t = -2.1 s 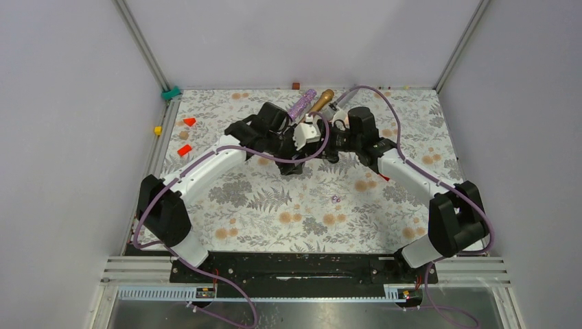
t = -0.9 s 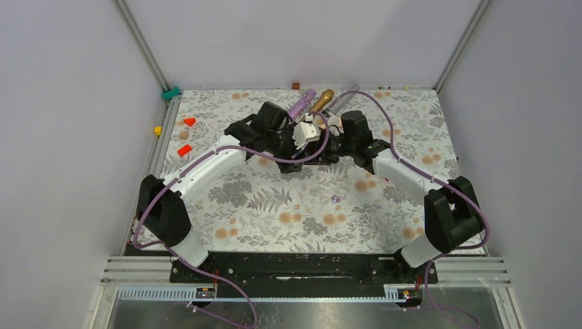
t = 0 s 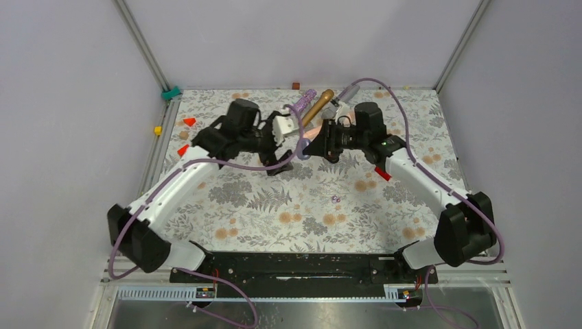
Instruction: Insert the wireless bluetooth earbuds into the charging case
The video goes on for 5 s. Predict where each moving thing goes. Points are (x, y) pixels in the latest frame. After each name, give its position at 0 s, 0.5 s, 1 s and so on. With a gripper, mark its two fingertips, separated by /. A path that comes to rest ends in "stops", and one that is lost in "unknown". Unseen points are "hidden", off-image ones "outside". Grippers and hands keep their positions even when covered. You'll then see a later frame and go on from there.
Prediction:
lavender charging case: (304, 149) (315, 143) (313, 151) (311, 158) (309, 166) (307, 174) stops
robot's left gripper: (285, 142)/(293, 167) (293, 164)/(287, 190) (303, 179)/(293, 199) (308, 179)/(300, 195) (309, 181)/(305, 190) (309, 182)/(306, 188) stops
robot's right gripper: (303, 152)/(307, 152) (316, 149)/(320, 144) (318, 173)/(320, 167) (310, 182)/(310, 175) (309, 181)/(310, 175) (309, 182)/(310, 175) (310, 183)/(312, 173) (317, 179)/(322, 163) (317, 178)/(324, 155) (314, 180)/(320, 159) (311, 179)/(318, 159)

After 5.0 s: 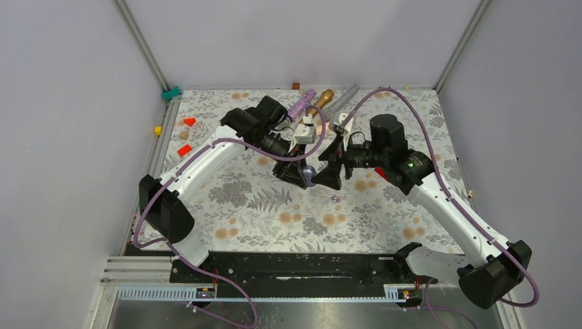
lavender charging case: (308, 175) (309, 175) (301, 172) (283, 165) (271, 163) (269, 158) stops
robot's left gripper: (310, 181)/(308, 187) (309, 180)/(307, 186) (307, 182)/(305, 188) (289, 171)/(287, 177) (272, 167)/(272, 174) (269, 163)/(270, 170) stops
robot's right gripper: (311, 179)/(318, 159) (311, 178)/(320, 157) (322, 170)/(334, 146) (329, 165)/(345, 142) (324, 177)/(339, 161) (302, 151)/(315, 145) (295, 145)/(309, 142) (295, 147)/(307, 145) (295, 147)/(305, 146) (297, 145)/(305, 144) (296, 142)/(304, 141)

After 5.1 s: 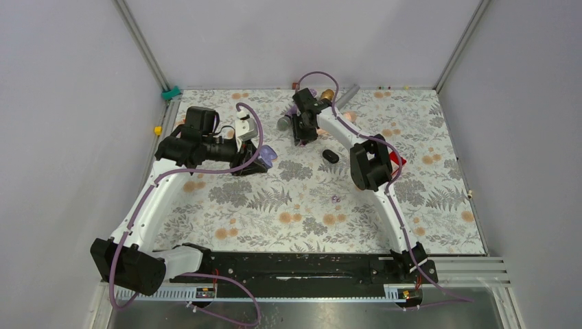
purple earbud: (303, 144) (301, 158) (299, 172) (303, 188) (304, 187) (304, 187) (303, 188) (302, 189) (302, 190) (301, 190) hidden
robot's right gripper: (296, 144)/(304, 143) (297, 154)/(300, 154) (296, 169)/(300, 168) (296, 186)/(304, 183) (301, 180)/(306, 178) (305, 182)/(311, 181) (306, 185)/(311, 184) (302, 187)/(307, 187) (303, 186)/(308, 186) (304, 193)/(308, 192) (302, 197)/(306, 196)

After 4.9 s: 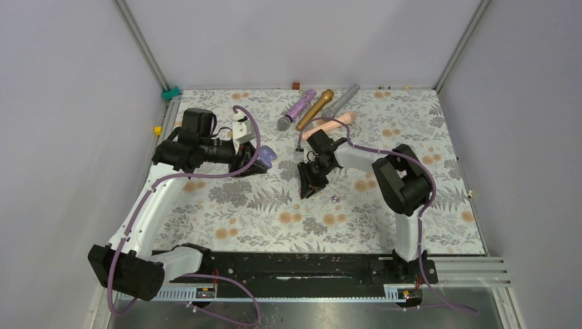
purple earbud: hidden hidden (301, 185) (301, 185) (300, 186) (297, 187) (292, 189) (288, 181) (288, 174) (288, 168) (289, 167)
robot's right gripper: (302, 197)/(306, 196) (302, 191)/(307, 190) (305, 185)/(309, 185) (306, 183)/(310, 183) (303, 185)/(307, 185) (301, 186)/(305, 186) (293, 186)/(296, 186) (288, 178)/(291, 179) (293, 174)/(296, 174) (288, 156)/(293, 155) (293, 166)/(297, 166)

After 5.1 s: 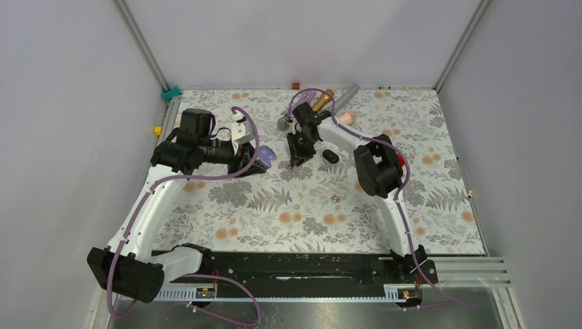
purple earbud: (289, 167) (288, 169) (282, 172) (280, 172) (281, 172) (283, 177) (286, 182) stops
robot's right gripper: (292, 166)/(297, 165) (289, 165)/(295, 164) (283, 170)/(285, 170) (282, 168)/(286, 167) (276, 166)/(280, 166) (282, 179)/(286, 179) (286, 177)/(290, 176) (286, 179)/(290, 176) (286, 185)/(288, 183) (285, 184)/(286, 183) (282, 181)/(284, 179)

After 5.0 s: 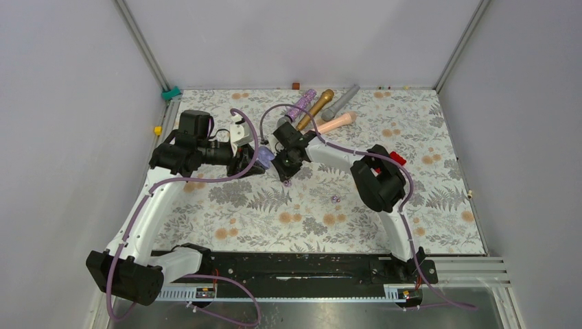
robot's right gripper: (282, 181)/(284, 179) (279, 172)/(282, 169) (302, 188)/(302, 177) (295, 195)/(292, 189) (290, 190)/(289, 184) (290, 188)/(287, 183) (288, 184)/(286, 178) (288, 179)/(287, 175) (286, 176)/(286, 175) (284, 175)/(284, 174) (296, 175)/(296, 175)

